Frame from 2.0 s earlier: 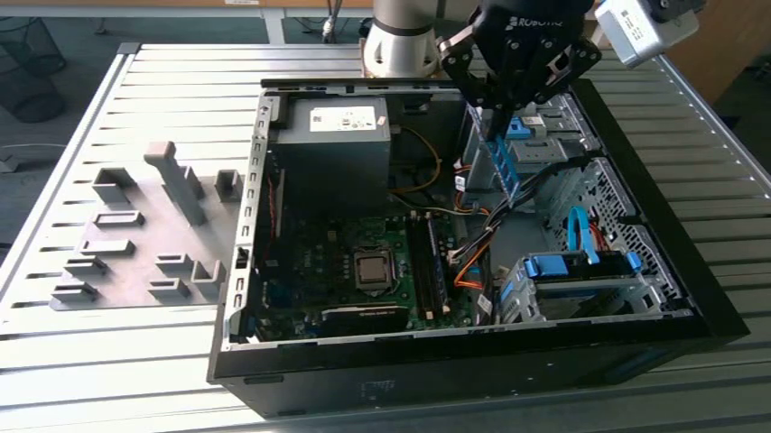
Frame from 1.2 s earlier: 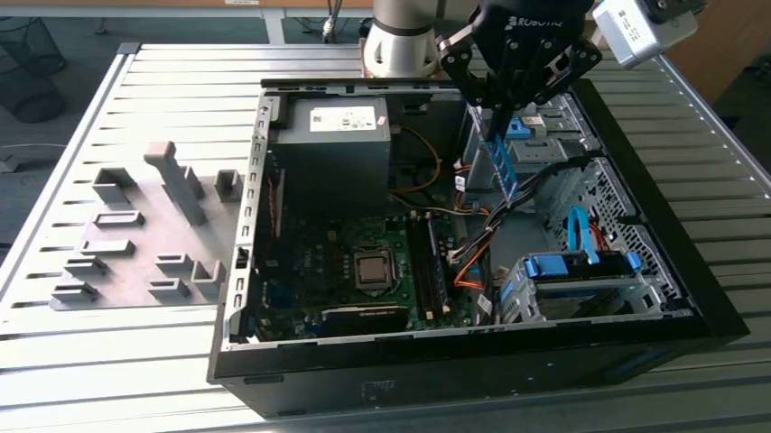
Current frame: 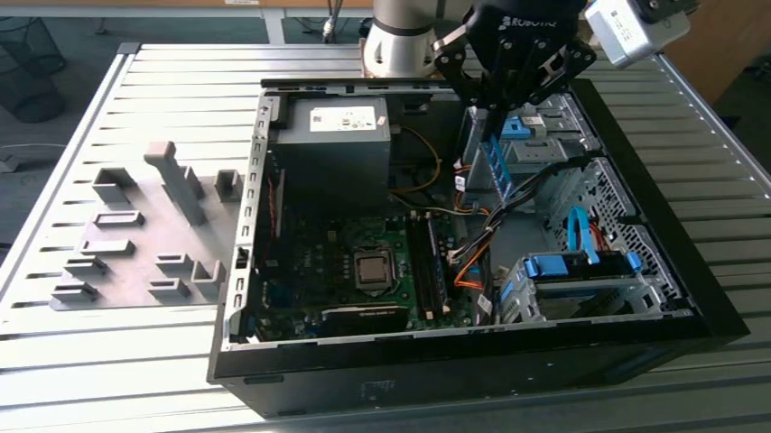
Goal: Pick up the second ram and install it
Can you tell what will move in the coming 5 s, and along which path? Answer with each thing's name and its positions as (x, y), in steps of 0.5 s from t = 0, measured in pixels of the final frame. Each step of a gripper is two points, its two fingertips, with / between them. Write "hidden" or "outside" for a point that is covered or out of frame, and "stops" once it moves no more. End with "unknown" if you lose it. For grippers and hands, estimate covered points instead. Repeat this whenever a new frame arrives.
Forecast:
blue RAM stick: (489, 150) (483, 156) (479, 160) (476, 163) (473, 165) (473, 165) (473, 166) (470, 170) (468, 173) (465, 177) (462, 182)
gripper: (489, 146)/(485, 146) (479, 147)/(475, 148) (475, 155)/(471, 155) (472, 156)/(468, 157) (471, 157)/(467, 157) (471, 157)/(466, 157) (470, 157)/(466, 158) (468, 162)/(464, 163) (465, 167)/(461, 167) (461, 168)/(457, 168) (459, 172)/(455, 173)

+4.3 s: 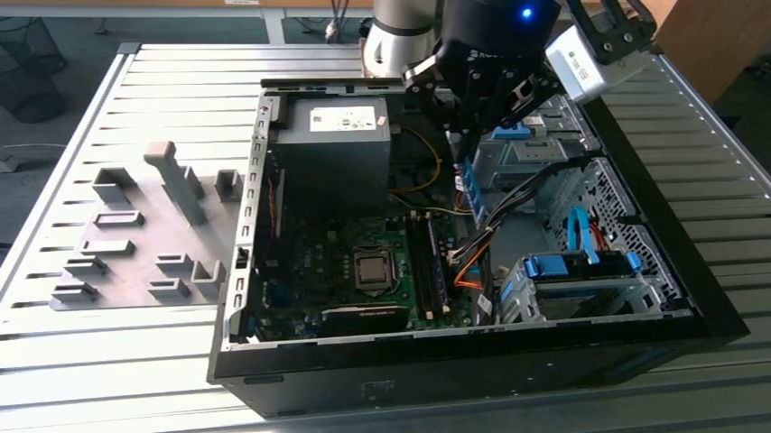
blue RAM stick: (466, 176) (464, 180) (461, 185) (461, 187) (460, 191) (459, 194) (457, 197) (456, 200) stops
gripper: (463, 167)/(459, 168) (460, 170)/(456, 170) (458, 176)/(454, 177) (458, 179)/(454, 179) (457, 182)/(453, 182) (456, 186)/(452, 186) (455, 189)/(451, 190) (455, 192)/(451, 192) stops

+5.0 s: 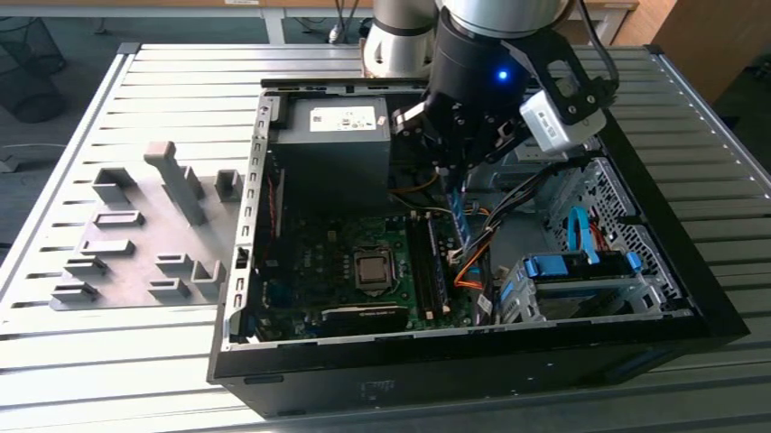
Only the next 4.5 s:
blue RAM stick: (453, 204) (449, 208) (445, 212) (441, 216) (437, 220) (435, 223) (435, 225) (434, 230) stops
gripper: (452, 197)/(448, 197) (448, 199)/(444, 199) (446, 204)/(442, 204) (440, 207)/(436, 207) (435, 211)/(432, 211) (435, 212)/(431, 212) (434, 214)/(431, 214) (433, 219)/(430, 219) stops

